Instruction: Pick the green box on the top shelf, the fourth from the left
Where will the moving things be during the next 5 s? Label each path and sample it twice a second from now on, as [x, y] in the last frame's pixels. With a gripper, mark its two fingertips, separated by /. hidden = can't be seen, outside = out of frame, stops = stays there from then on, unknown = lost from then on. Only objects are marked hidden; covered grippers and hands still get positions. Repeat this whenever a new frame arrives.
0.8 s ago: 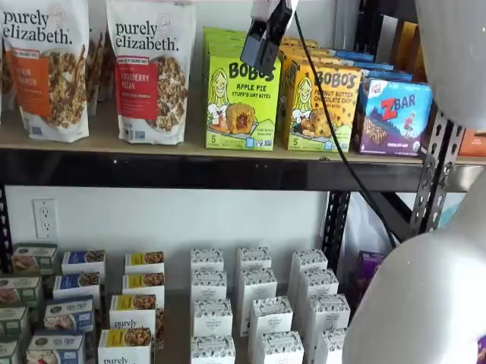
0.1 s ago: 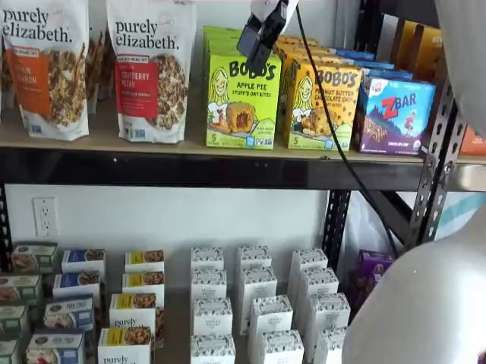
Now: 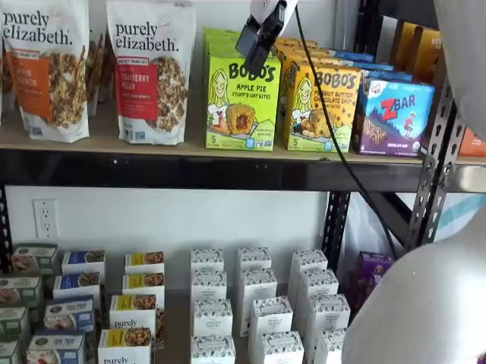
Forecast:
white gripper with black fingers: [252, 73]/[241, 52] [246, 66]/[237, 43] [244, 64]/[236, 42] [246, 66]/[238, 44] [251, 72]/[242, 51] [252, 79]/[244, 57] [252, 85]/[244, 63] [250, 90]/[244, 68] [248, 91]/[244, 72] [248, 90]/[245, 75] [248, 89]/[245, 76]

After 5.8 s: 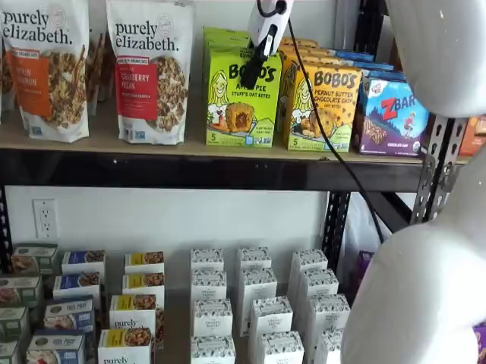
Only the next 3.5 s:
green Bobo's apple pie box: [242, 98] [246, 98] [254, 100] [264, 104] [276, 108] [284, 116] [290, 127] [293, 133]
white gripper with black fingers: [247, 87]/[245, 78] [251, 86]/[248, 77] [258, 87]/[255, 78] [268, 90]/[265, 81] [280, 93]/[276, 84] [289, 101]/[284, 91] [295, 112]/[290, 102] [299, 119]/[294, 108]

